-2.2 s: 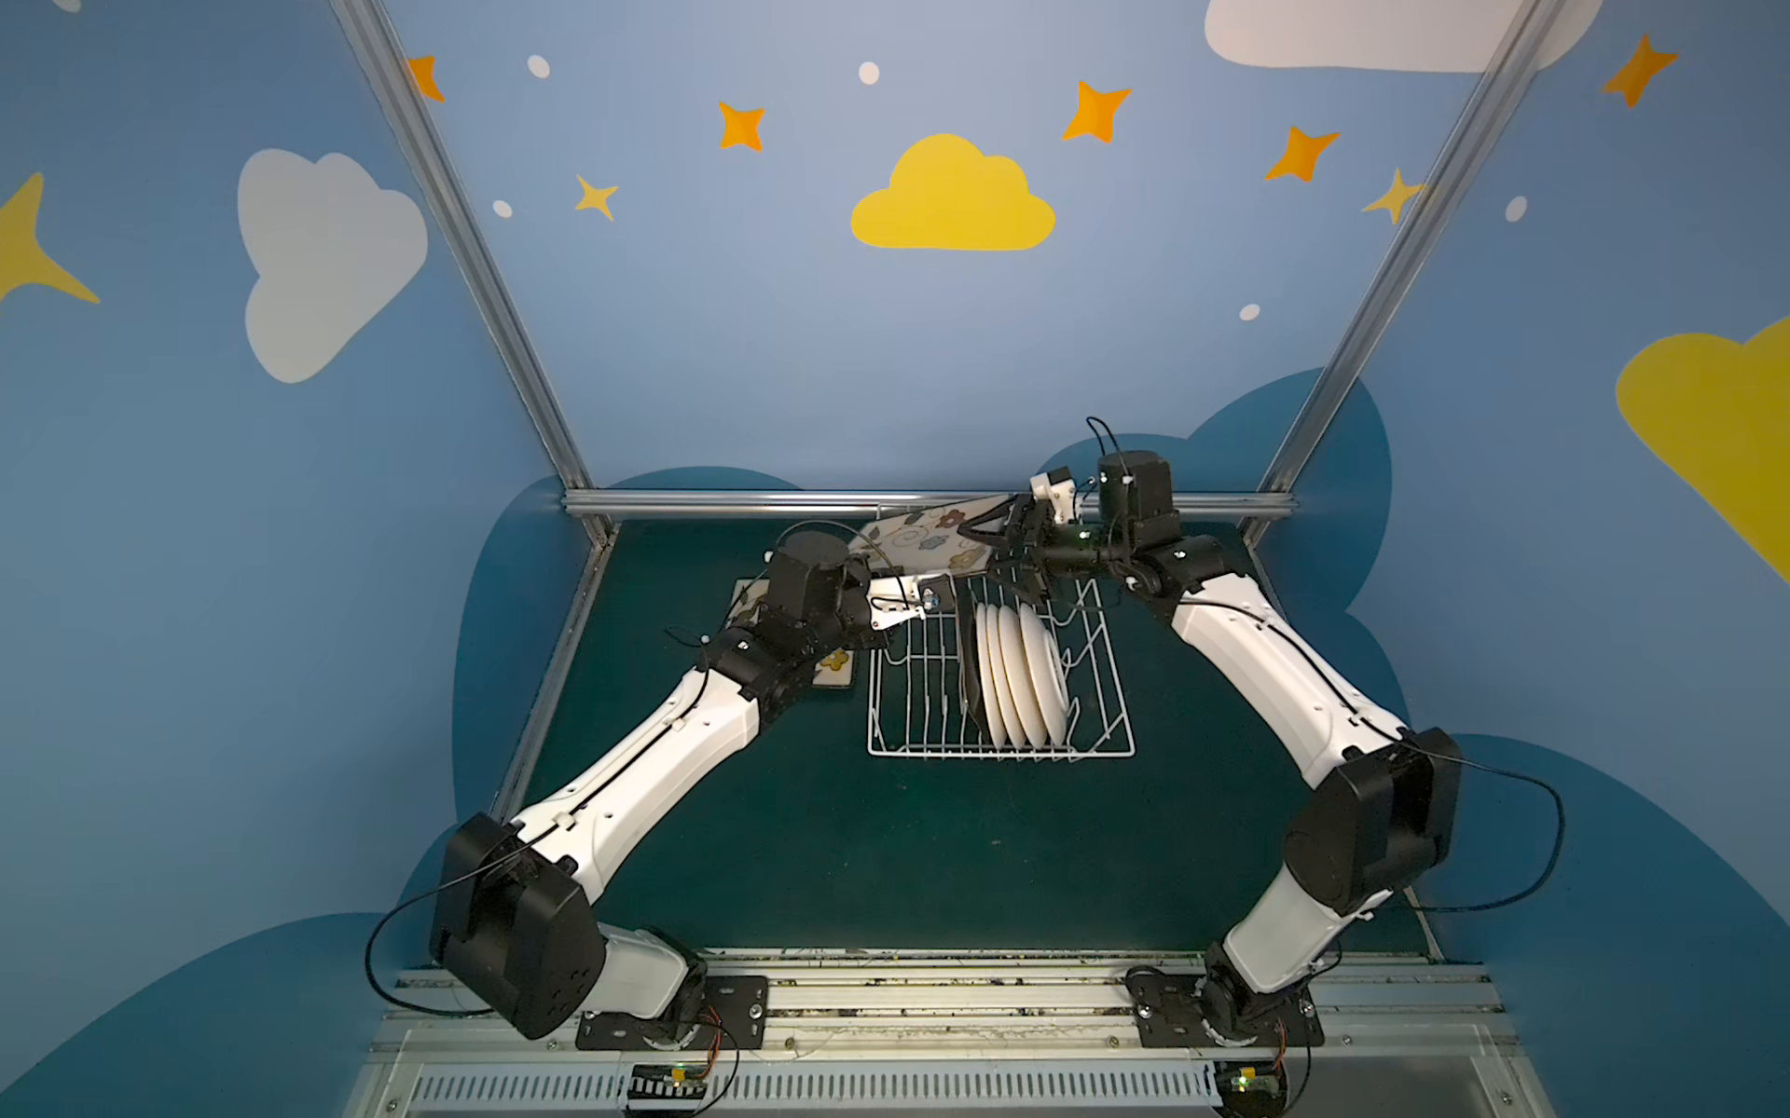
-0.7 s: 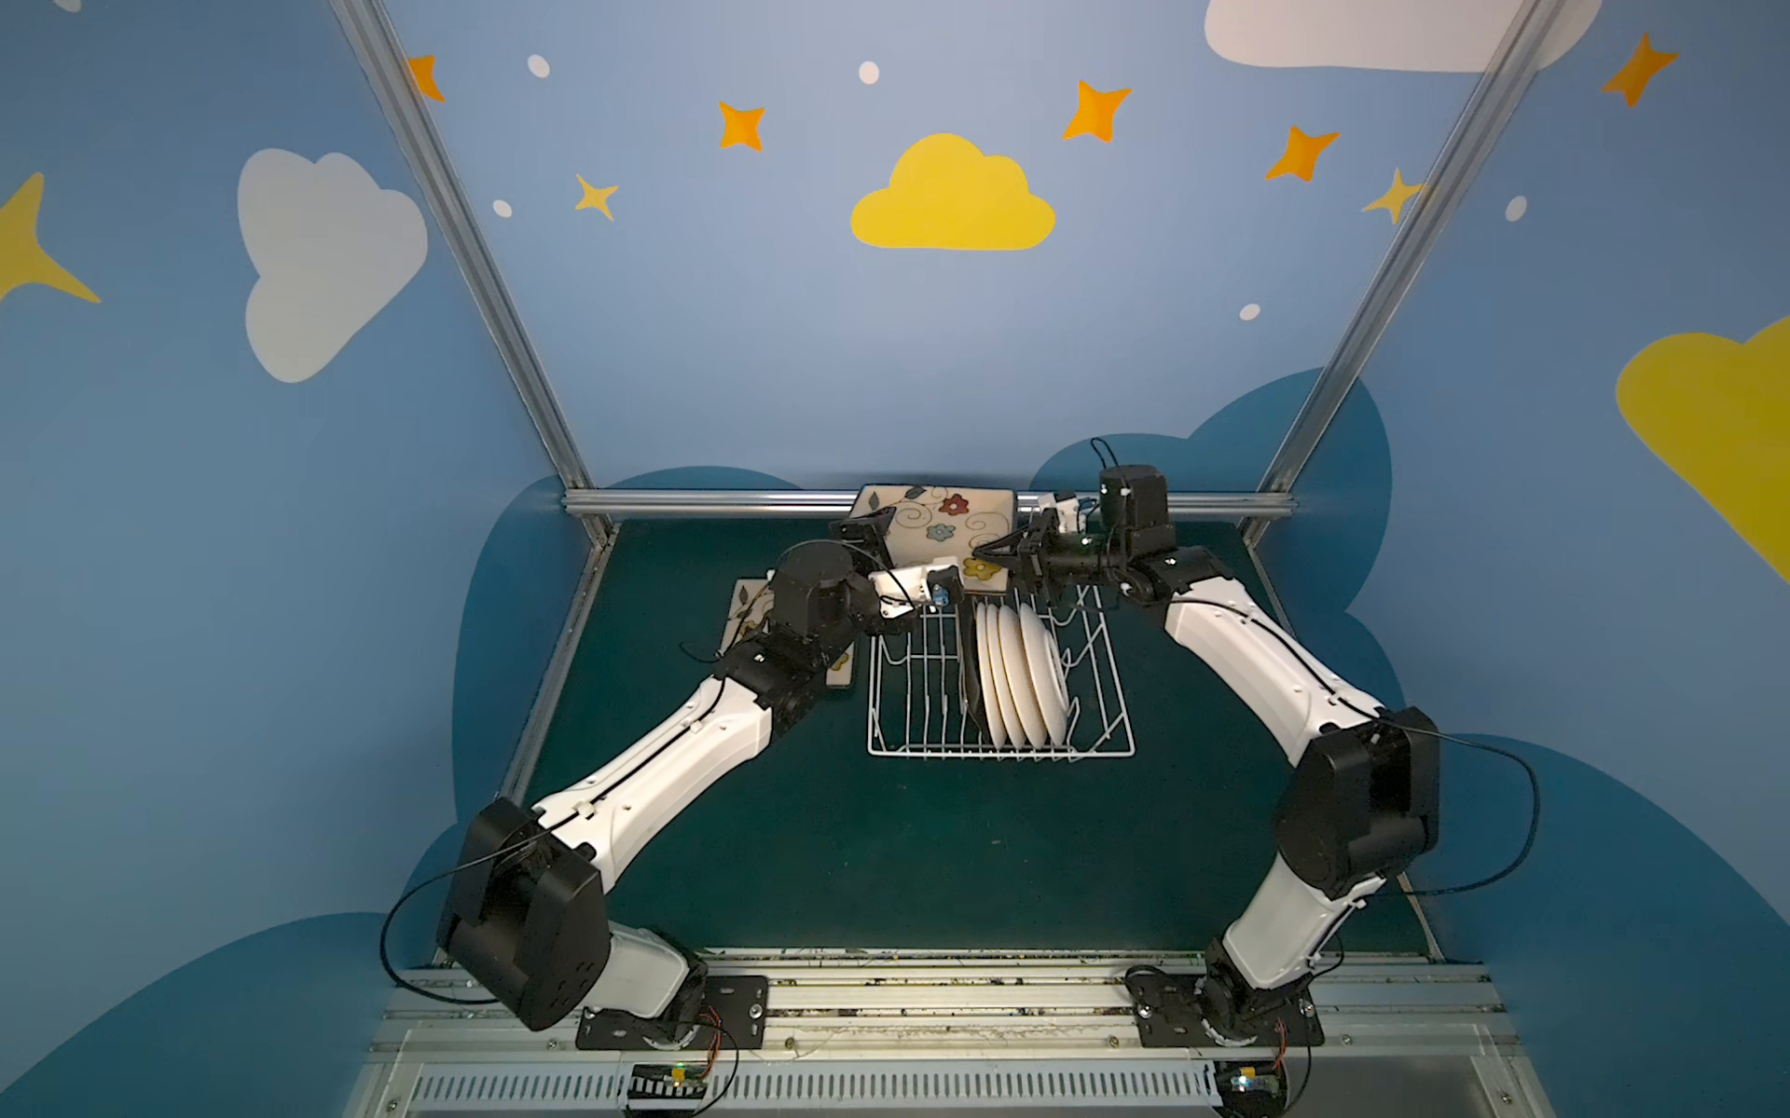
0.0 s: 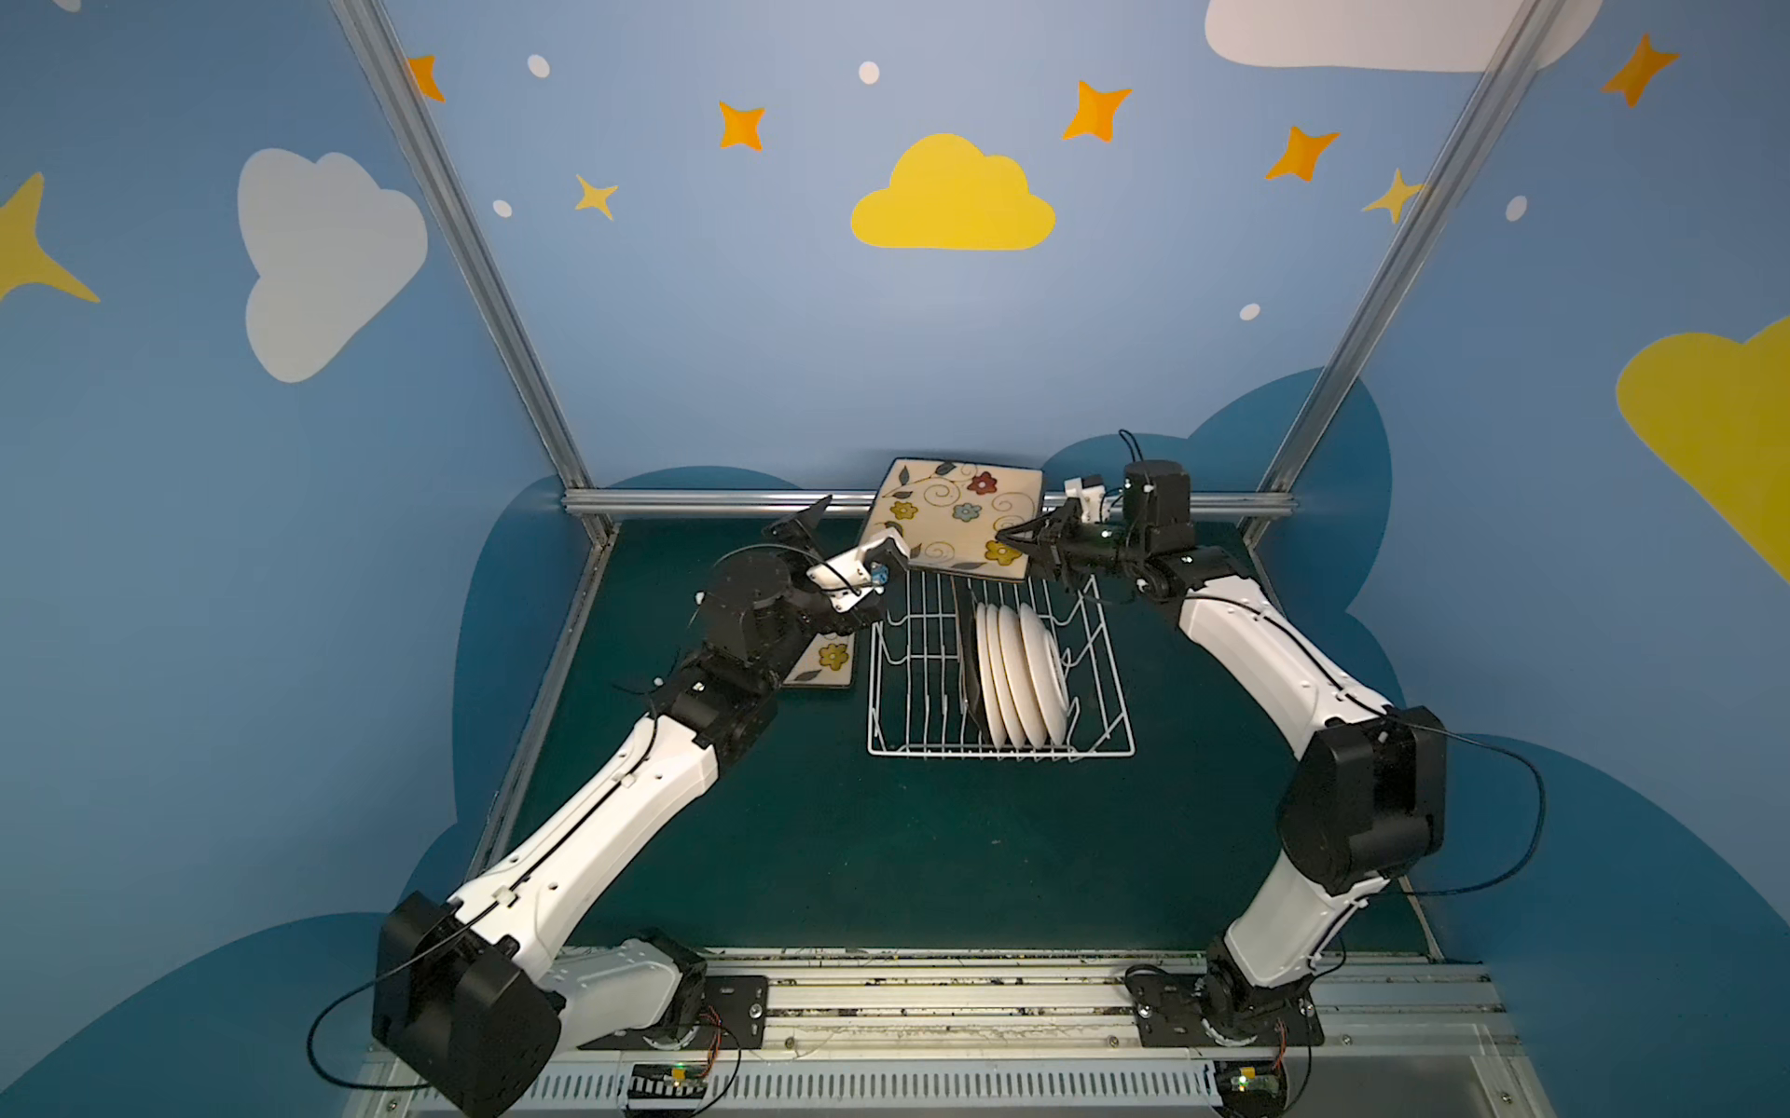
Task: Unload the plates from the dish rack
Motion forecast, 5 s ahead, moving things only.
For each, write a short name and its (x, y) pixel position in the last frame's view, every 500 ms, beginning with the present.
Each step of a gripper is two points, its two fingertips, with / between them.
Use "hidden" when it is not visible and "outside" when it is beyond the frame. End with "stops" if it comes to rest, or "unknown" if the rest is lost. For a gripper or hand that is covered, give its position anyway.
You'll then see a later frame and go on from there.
square floral plate: (951, 517) (965, 526) (972, 524) (967, 527) (952, 544) (956, 541) (960, 538) (968, 537) (940, 542) (862, 506) (789, 525)
robot's left gripper: (837, 501)/(885, 567) (753, 461)/(831, 503) (814, 501)/(863, 523) (858, 531)/(889, 534) (906, 547)/(927, 547) (920, 553)/(928, 552) (924, 552)/(927, 551) (927, 553)/(931, 552) (903, 557)/(908, 554) (825, 521)/(831, 519) (747, 534)/(756, 534)
robot's right gripper: (1001, 533)/(1003, 538) (1016, 541)/(1018, 546) (1021, 541)/(1024, 545) (1017, 545)/(1019, 547) (1001, 558)/(1003, 560) (1004, 553)/(1006, 554) (1011, 547)/(1012, 549) (1007, 537)/(1021, 547) (1040, 540)/(1081, 545) (1054, 566)/(1102, 568) (1012, 579)/(1053, 569)

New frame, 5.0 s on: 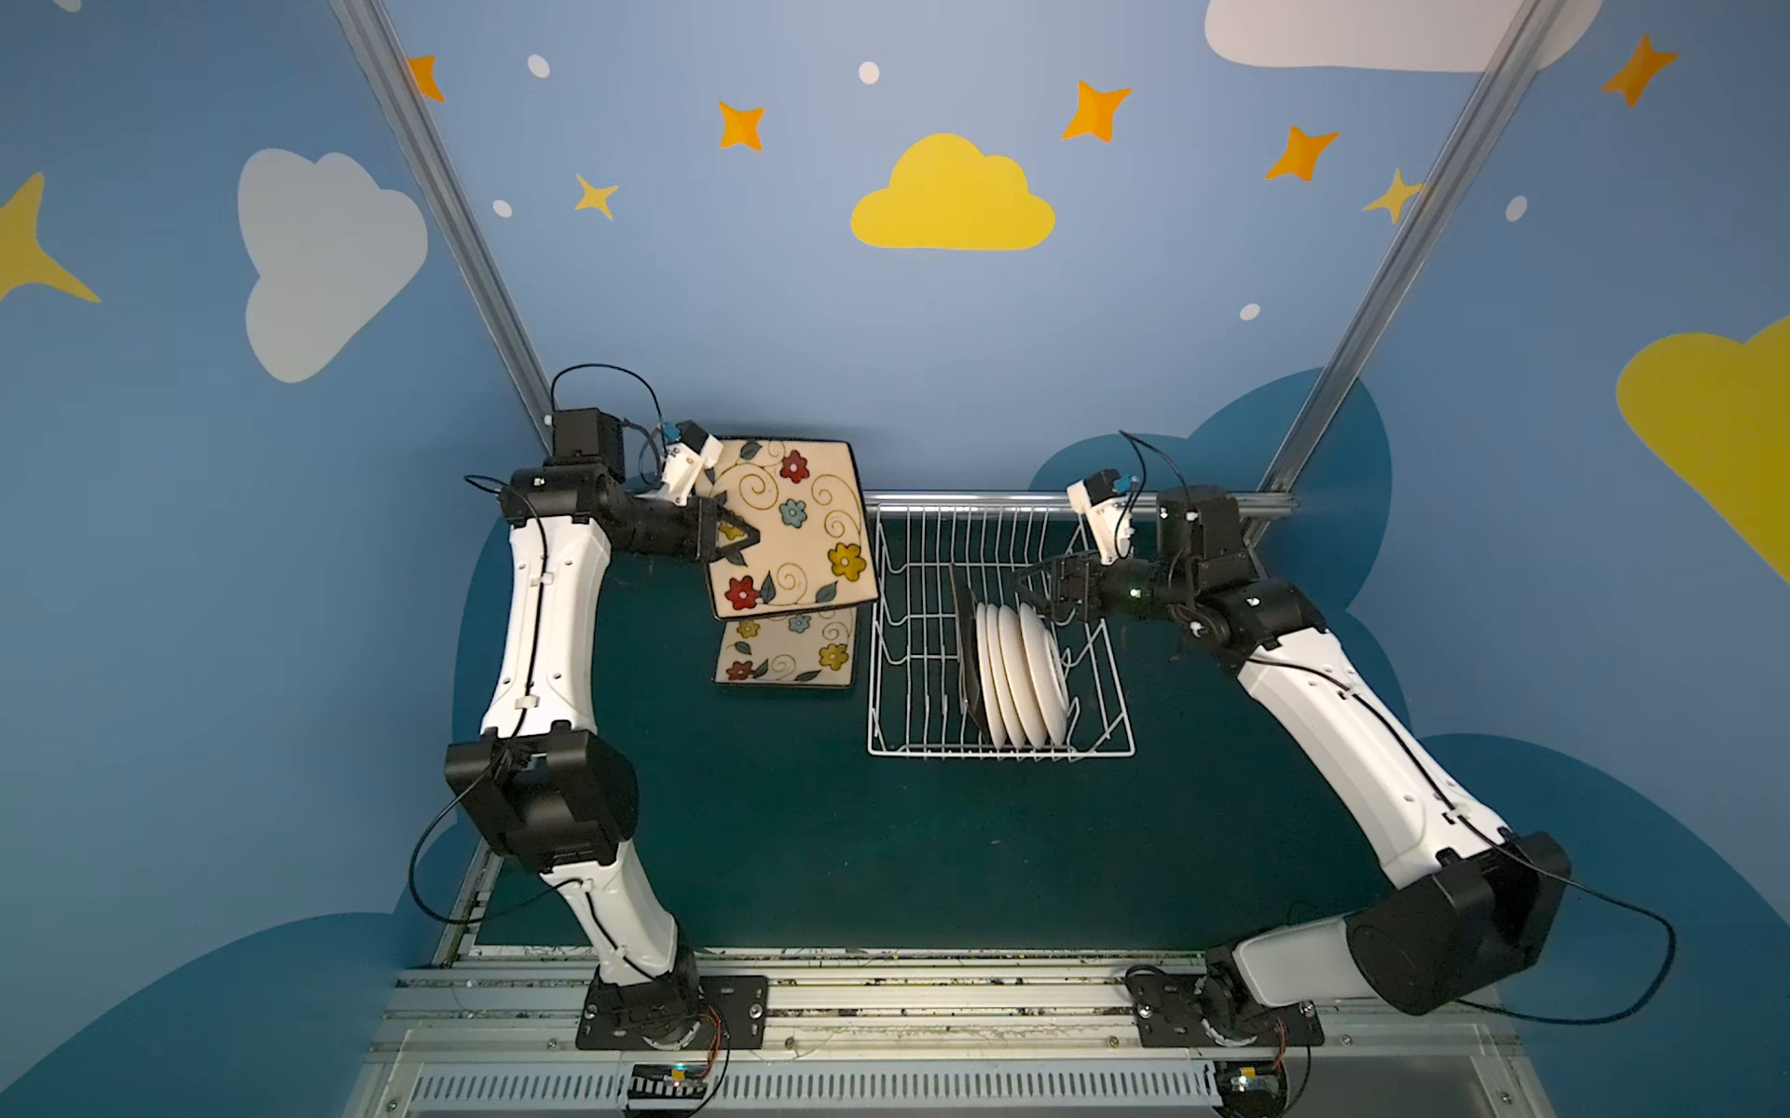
square floral plate: (789, 525) (758, 569) (763, 589) (772, 602) (779, 609) (785, 614) stops
robot's left gripper: (747, 534)/(756, 534) (719, 574)/(728, 573) (728, 592)/(736, 591) (738, 602)/(745, 600) (750, 609)/(757, 607) (754, 616)/(760, 614) (758, 624)/(764, 620) (747, 612)/(754, 609) (736, 624)/(751, 617) (733, 623)/(757, 613) (718, 623)/(753, 611)
robot's right gripper: (1012, 579)/(1053, 569) (978, 591)/(1017, 573) (966, 594)/(1005, 573) (954, 602)/(994, 580) (942, 606)/(982, 582) (934, 606)/(974, 582) stops

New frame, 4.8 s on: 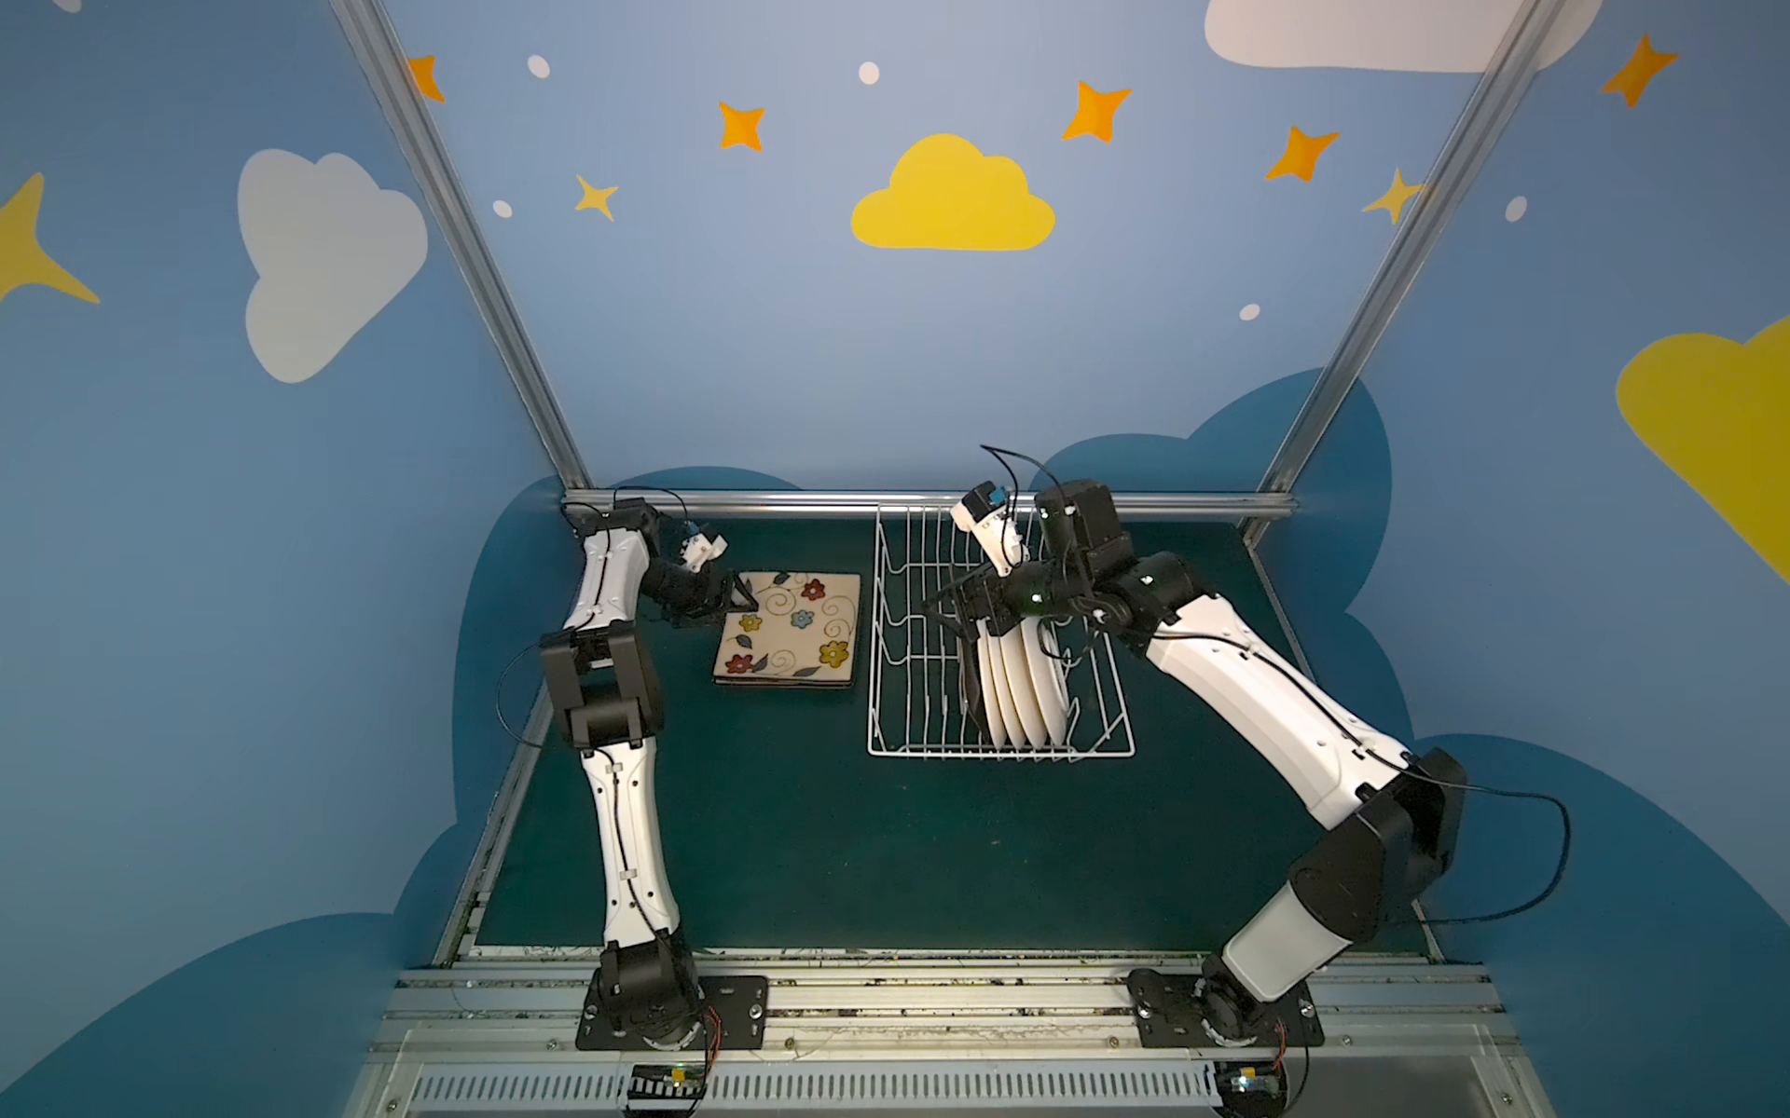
robot's left gripper: (725, 617)/(757, 606) (707, 614)/(750, 600) (717, 553)/(760, 541) (802, 547)/(850, 546) (871, 623)/(922, 629) (918, 635)/(961, 634) (941, 634)/(970, 631) (952, 636)/(975, 633) stops
robot's right gripper: (923, 608)/(964, 581) (929, 603)/(972, 576) (954, 595)/(1004, 572) (1000, 605)/(1055, 587) (1032, 613)/(1089, 599) (1038, 623)/(1096, 611) (1040, 617)/(1097, 609) stops

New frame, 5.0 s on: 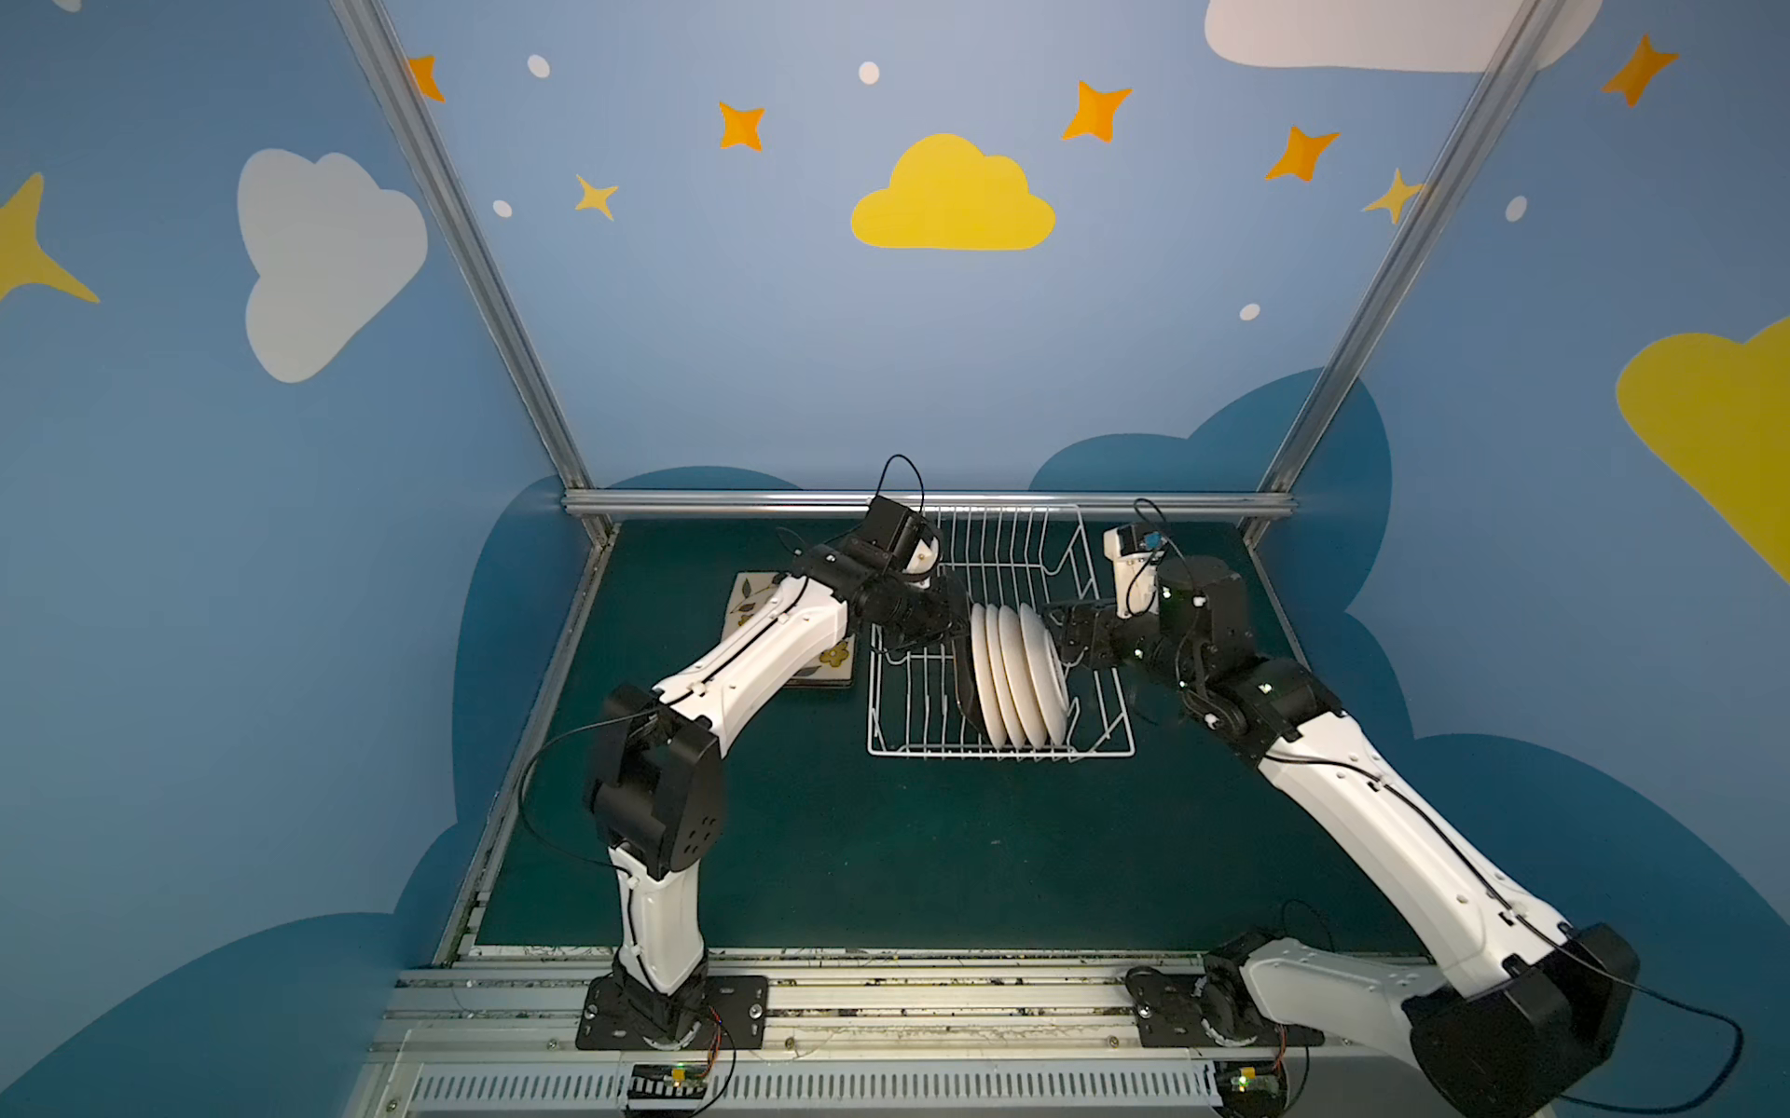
square black plate: (962, 648) (960, 643) (960, 634) (962, 625) (961, 616) (957, 597) (954, 579) (948, 573) (944, 570) (933, 557) (924, 530)
robot's left gripper: (964, 632)/(966, 631) (961, 629)/(963, 628) (962, 614)/(964, 613) (961, 602)/(963, 601) (959, 601)/(961, 600) (959, 598)/(960, 597) (954, 564)/(956, 563) (946, 554)/(947, 553) (944, 551)/(946, 551) (932, 537)/(934, 536) (925, 521)/(926, 521)

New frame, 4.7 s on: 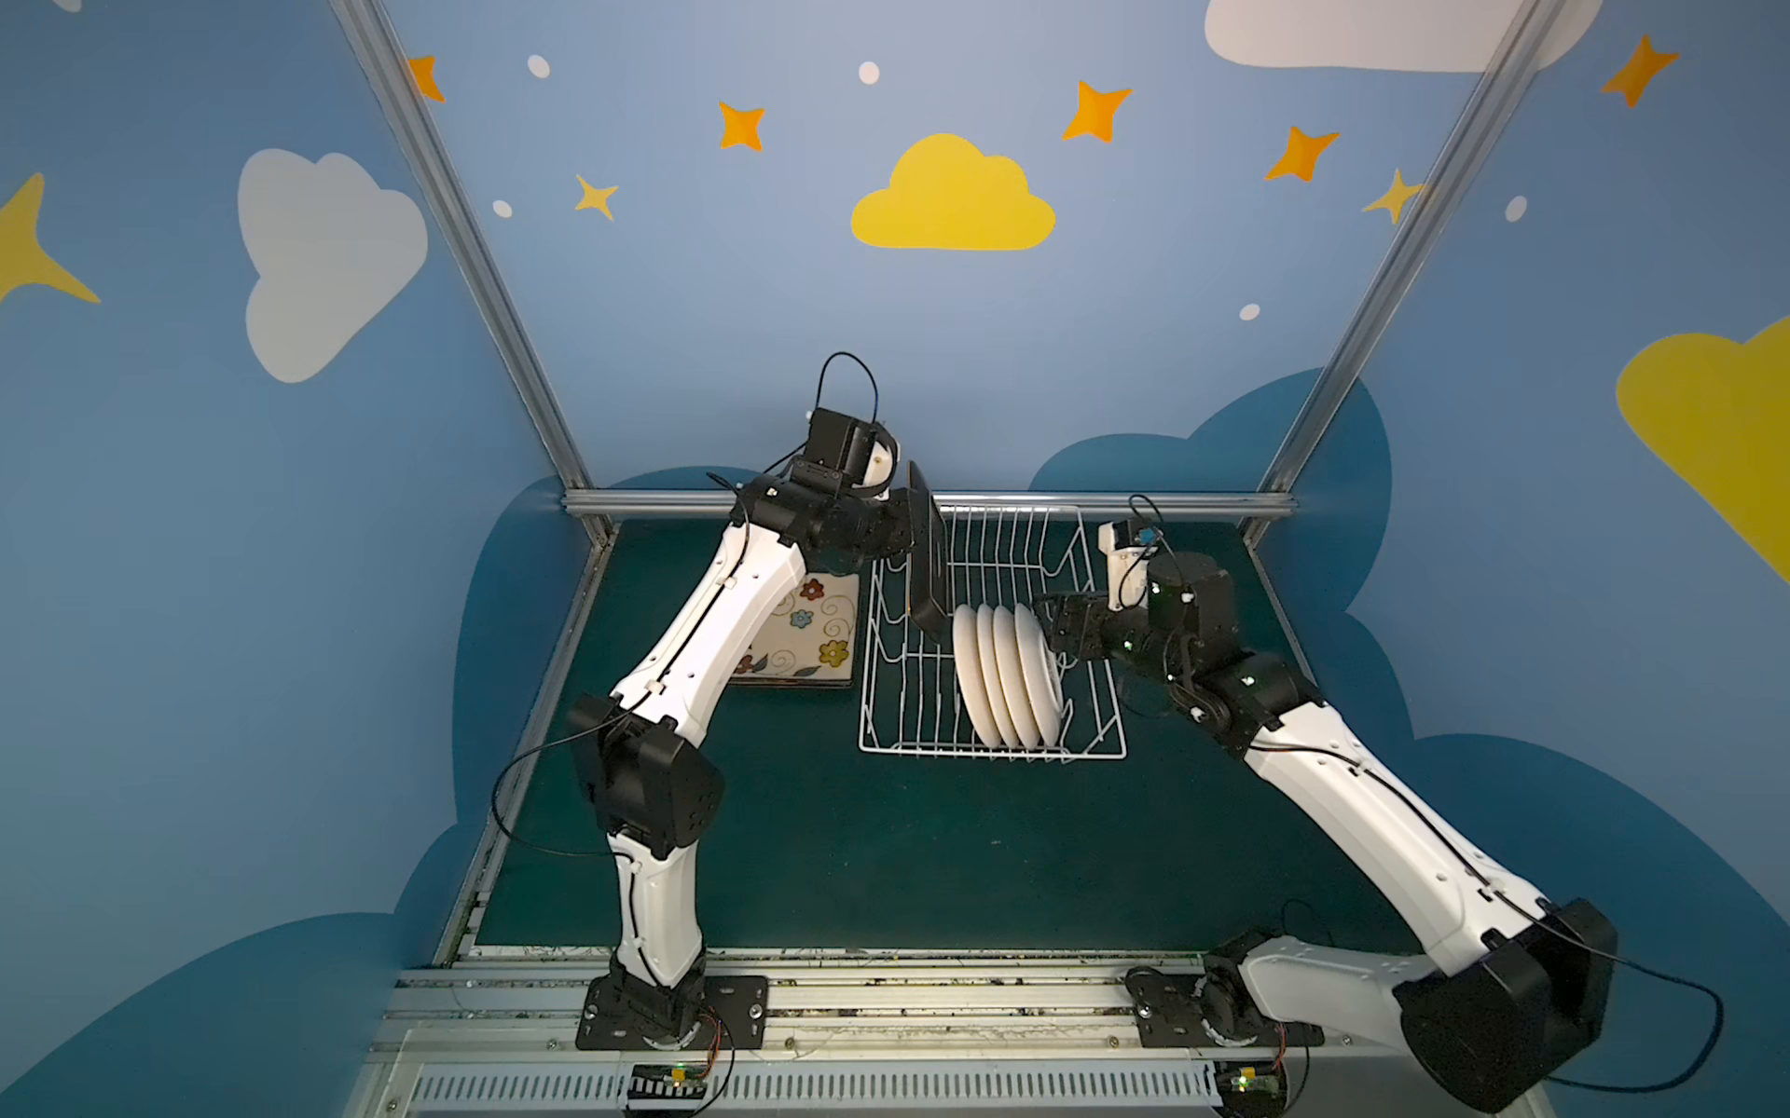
square black plate: (926, 548) (923, 518) (907, 529) (908, 541) (911, 560) (898, 569) (906, 587) (898, 618) (898, 629) stops
robot's left gripper: (925, 533)/(927, 532) (922, 504)/(924, 503) (914, 507)/(916, 507) (920, 513)/(922, 514) (924, 528)/(926, 529) (912, 530)/(913, 530) (915, 530)/(917, 530) (910, 559)/(912, 558) (906, 570)/(908, 569) (909, 575)/(911, 575) (911, 596)/(922, 594)
robot's right gripper: (1038, 599)/(1095, 596) (1040, 599)/(1097, 596) (1079, 575)/(1132, 586) (1096, 556)/(1135, 581) (1083, 565)/(1119, 592) stops

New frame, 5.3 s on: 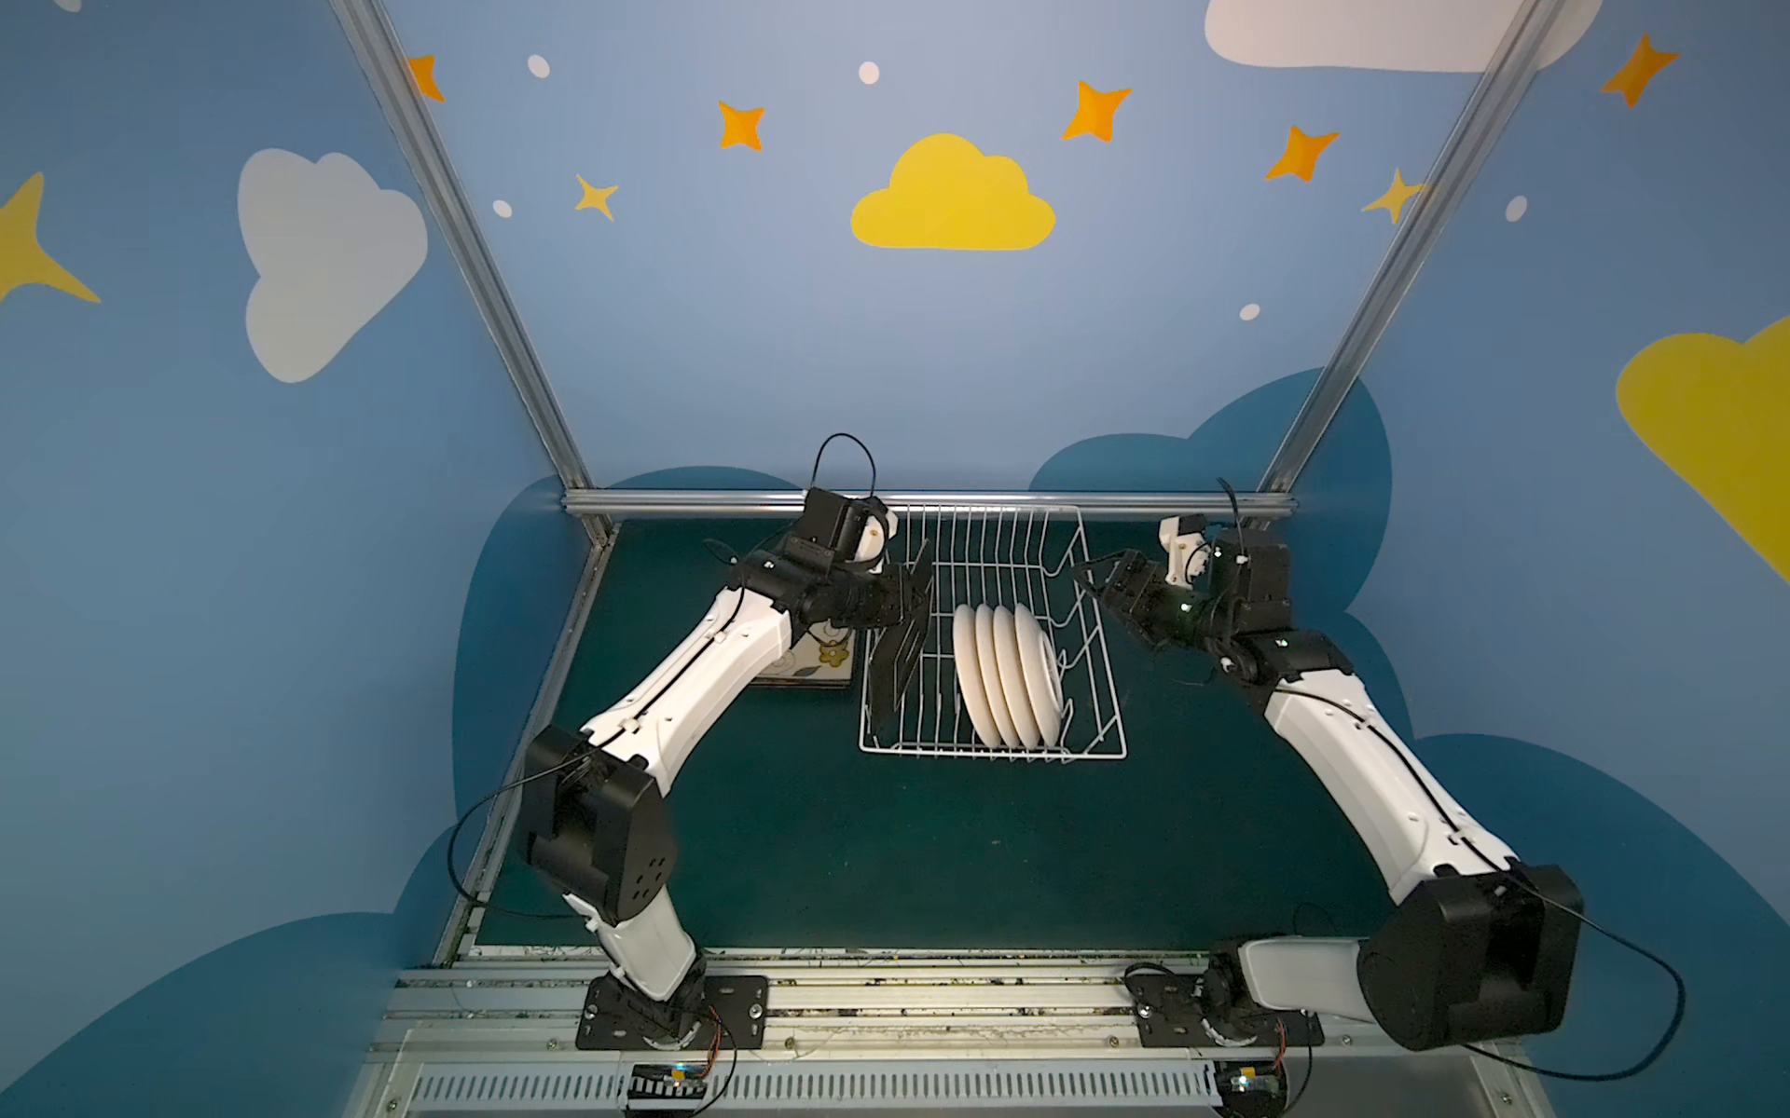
square black plate: (898, 646) (896, 640) (893, 635) (894, 617) (909, 571) (937, 548) (961, 554) (962, 553) (962, 565) (982, 539) (998, 525)
robot's left gripper: (911, 607)/(930, 605) (906, 619)/(917, 619) (900, 616)/(906, 616) (908, 585)/(914, 585) (902, 551)/(907, 553) (936, 585)/(938, 590) (964, 585)/(965, 592) (964, 587)/(964, 593) (958, 553)/(967, 609) (933, 540)/(956, 612) (799, 497)/(863, 539)
robot's right gripper: (1076, 570)/(1107, 601) (1077, 570)/(1108, 602) (1076, 571)/(1106, 603) (1074, 570)/(1104, 603) (1075, 535)/(1099, 568) (1054, 515)/(1070, 555) (1007, 528)/(1022, 562) (1009, 557)/(1011, 564) (1011, 565)/(1012, 570) (1030, 547)/(1031, 552) (1052, 533)/(1053, 537)

